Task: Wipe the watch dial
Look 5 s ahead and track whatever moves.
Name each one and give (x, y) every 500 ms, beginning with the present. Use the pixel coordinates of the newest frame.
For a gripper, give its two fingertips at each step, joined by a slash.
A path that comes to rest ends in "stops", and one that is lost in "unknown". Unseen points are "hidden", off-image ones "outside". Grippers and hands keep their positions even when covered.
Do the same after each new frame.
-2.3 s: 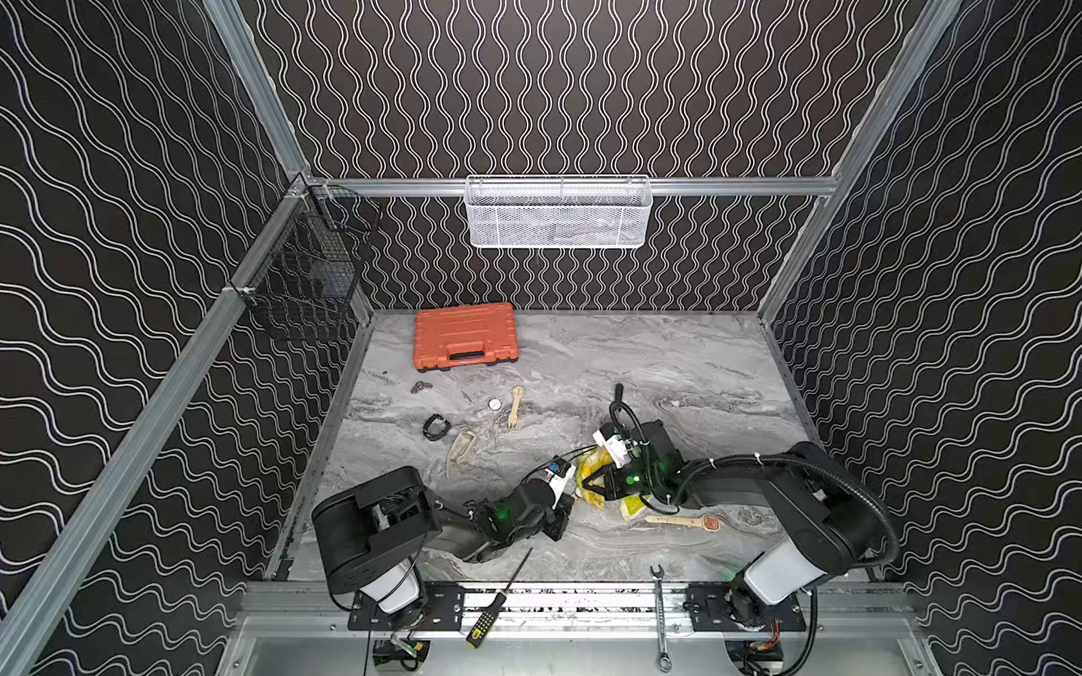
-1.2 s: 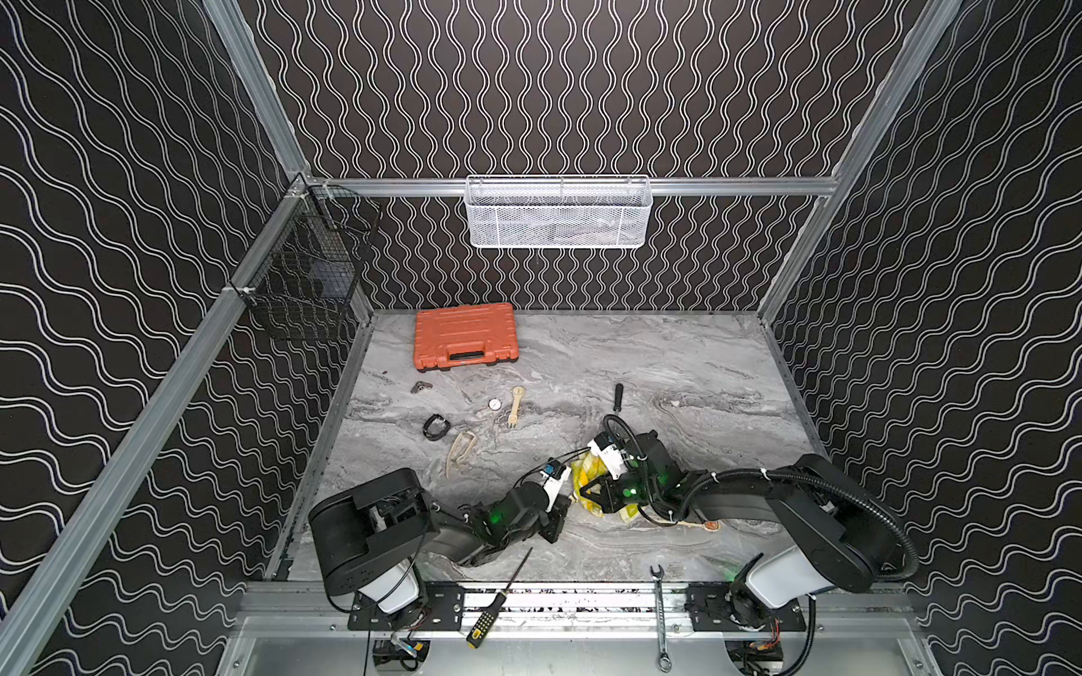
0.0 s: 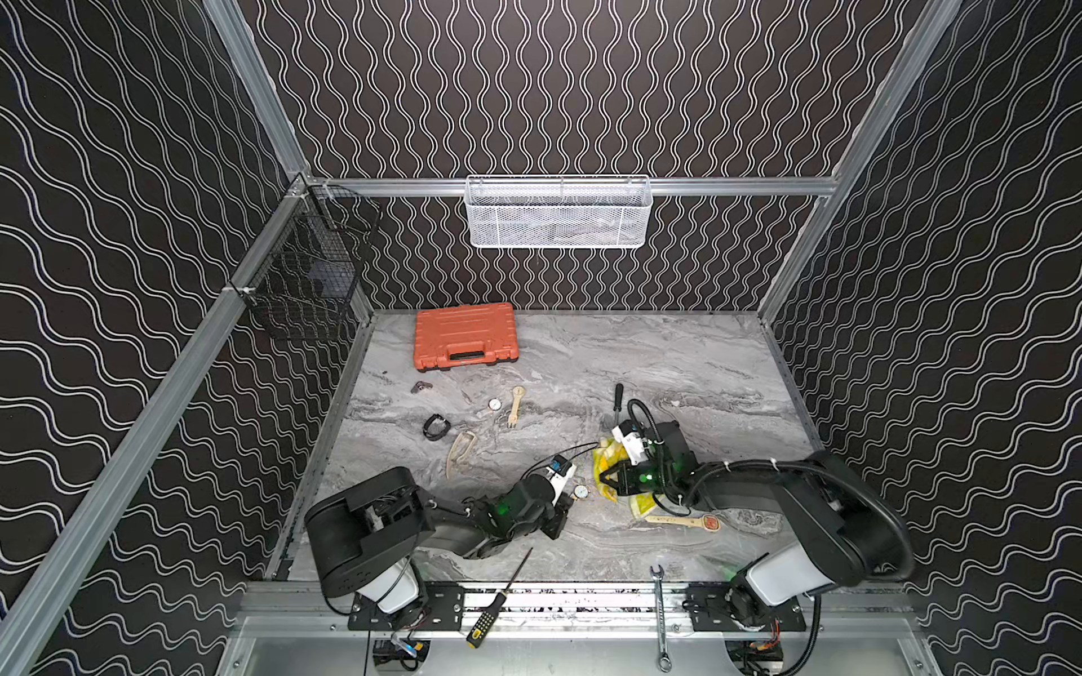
yellow cloth: (622, 473) (636, 471) (640, 470) (642, 470) (642, 470) (645, 469) (632, 467) stops
beige watch with white dial: (575, 495) (575, 495) hidden hidden hidden hidden hidden hidden (490, 436) stops
robot's left gripper: (564, 498)/(570, 503) (562, 499)/(573, 512) (571, 493)/(579, 504) (552, 467)/(559, 472) (485, 434)/(497, 433) (488, 434)/(502, 432) (493, 421)/(510, 422) (526, 433)/(541, 439) (580, 462)/(590, 478) stops
robot's right gripper: (601, 477)/(601, 477) (616, 465)/(616, 465) (626, 467)/(628, 467) (629, 465)/(630, 465) (628, 465)/(630, 465) (628, 459)/(630, 459) (602, 437)/(602, 437) (641, 460)/(654, 465) (680, 474)/(703, 498) (679, 508)/(693, 537) (683, 521)/(694, 545)

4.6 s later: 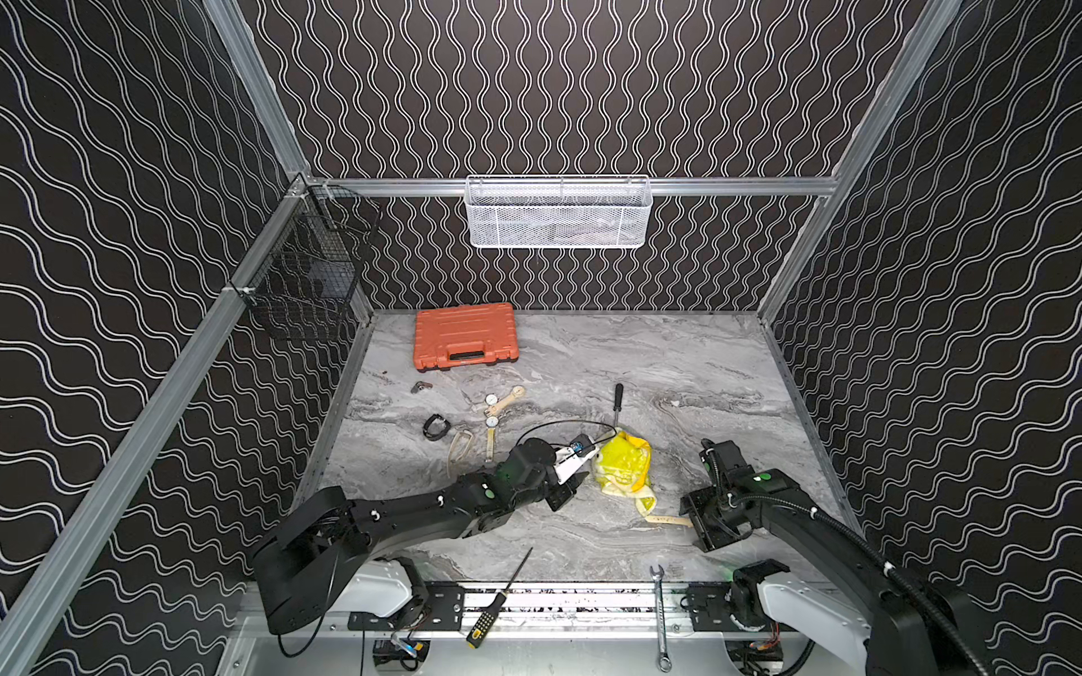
yellow cloth: (624, 466) (624, 466) (624, 466) (624, 466) (624, 466) (624, 466) (624, 466) (624, 466) (624, 466) (632, 465) (652, 454)
beige watch with orange dial: (685, 522) (683, 524) (681, 524) (658, 495) (611, 476) (585, 482) (570, 490) stops
robot's left gripper: (578, 459)/(588, 474) (575, 458)/(585, 473) (569, 462)/(579, 477) (559, 460)/(571, 473) (505, 430)/(520, 435) (489, 445)/(505, 447) (508, 456)/(522, 458) (564, 479)/(570, 481) (560, 473)/(574, 479) (556, 473)/(567, 478) (545, 464)/(558, 471)
robot's right gripper: (682, 515)/(694, 542) (687, 520)/(697, 540) (692, 523)/(697, 531) (699, 509)/(702, 513) (615, 452)/(618, 453) (569, 473)/(573, 473) (564, 469)/(579, 470) (632, 440)/(652, 442) (628, 457)/(649, 459) (647, 459)/(648, 459) (676, 441)/(678, 441)

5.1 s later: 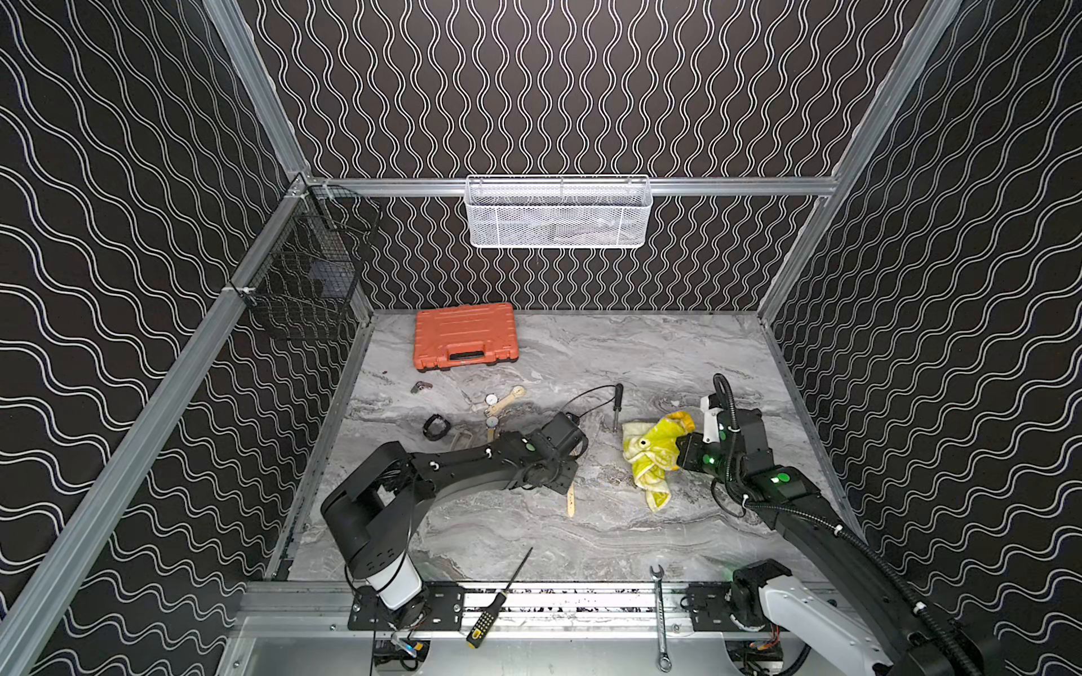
yellow cloth: (654, 453) (653, 456) (651, 459) (649, 446) (631, 450) (600, 468) (588, 473) (589, 470) (595, 460) (592, 459) (587, 465)
beige watch with orange dial: (570, 487) (556, 482) (542, 476) (538, 476) (538, 477) (538, 477) (537, 477) (535, 476) (537, 474) (538, 473) hidden
robot's left gripper: (552, 467)/(568, 475) (557, 464)/(570, 468) (503, 468)/(517, 474) (539, 461)/(542, 462) (530, 473)/(530, 473) (529, 473)/(530, 473) (526, 468)/(528, 468) (532, 467)/(533, 467) (531, 467)/(532, 467) (529, 456)/(530, 456) (531, 472)/(532, 472)
robot's right gripper: (678, 440)/(680, 441) (680, 442)/(681, 442) (672, 445)/(674, 445) (667, 428)/(669, 428) (621, 439)/(622, 439) (563, 465)/(564, 464) (558, 470)/(559, 470) (561, 469)/(562, 470) (572, 456)/(573, 456) (554, 458)/(554, 458) (551, 461)/(552, 461)

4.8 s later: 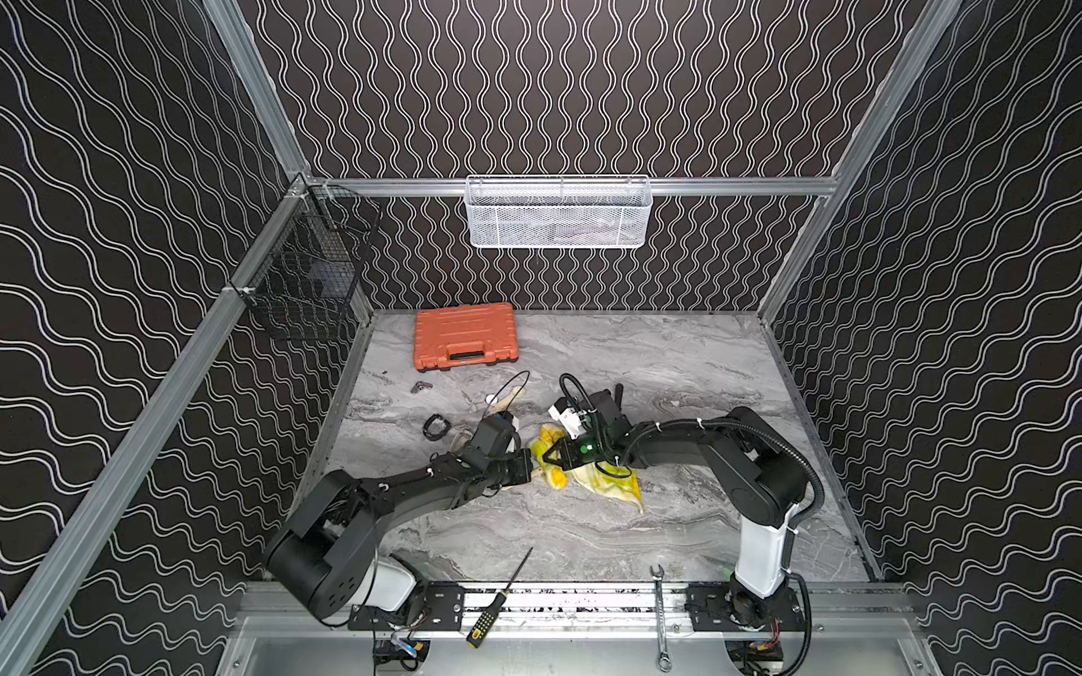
yellow cloth: (583, 466) (593, 463) (614, 463) (609, 460) (603, 457) (597, 458) (598, 461) (599, 458) (592, 458) (597, 458) (616, 456)
robot's right gripper: (546, 462)/(547, 462) (568, 463)/(569, 463) (582, 450)/(583, 450) (556, 463)/(556, 462) (578, 457)/(579, 457) (554, 462)/(555, 461) (581, 456)/(581, 456) (591, 448)/(592, 448) (559, 451)/(560, 451) (573, 454)/(574, 453) (596, 439)/(597, 438)

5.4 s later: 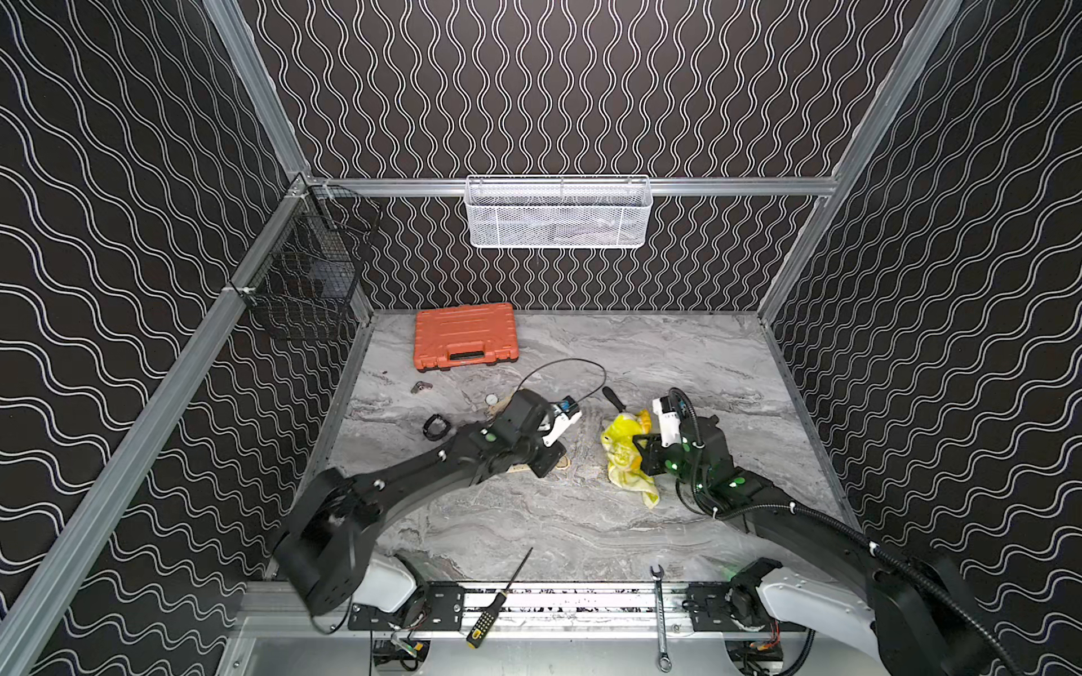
beige watch with orange dial: (539, 466) (539, 466) (539, 466) (537, 463) (523, 450) (505, 430) stops
robot's left gripper: (554, 442)/(564, 453) (545, 460)/(550, 473) (540, 461)/(545, 474) (540, 458)/(542, 464) (529, 445)/(533, 450) (510, 414)/(515, 416) (509, 427)/(517, 428) (496, 391)/(510, 394) (437, 390)/(479, 401) (417, 404)/(459, 411) (416, 404)/(456, 408)
robot's right gripper: (633, 438)/(635, 438) (639, 454)/(651, 453) (651, 459)/(682, 462) (650, 463)/(682, 467) (650, 464)/(682, 468) (648, 467)/(680, 471) (645, 466)/(677, 470) (656, 425)/(695, 431) (699, 391)/(745, 407) (729, 427)/(775, 446) (722, 412)/(765, 427)

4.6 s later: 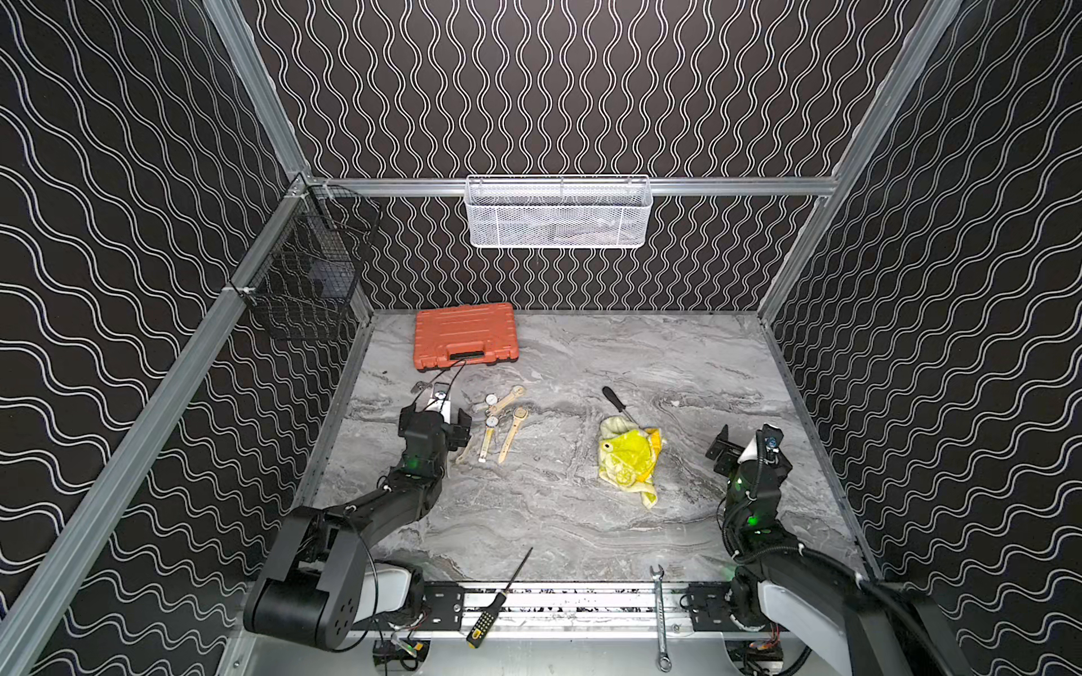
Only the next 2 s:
robot's right gripper: (728, 428)/(774, 446) (721, 412)/(764, 426) (716, 396)/(758, 408) stops

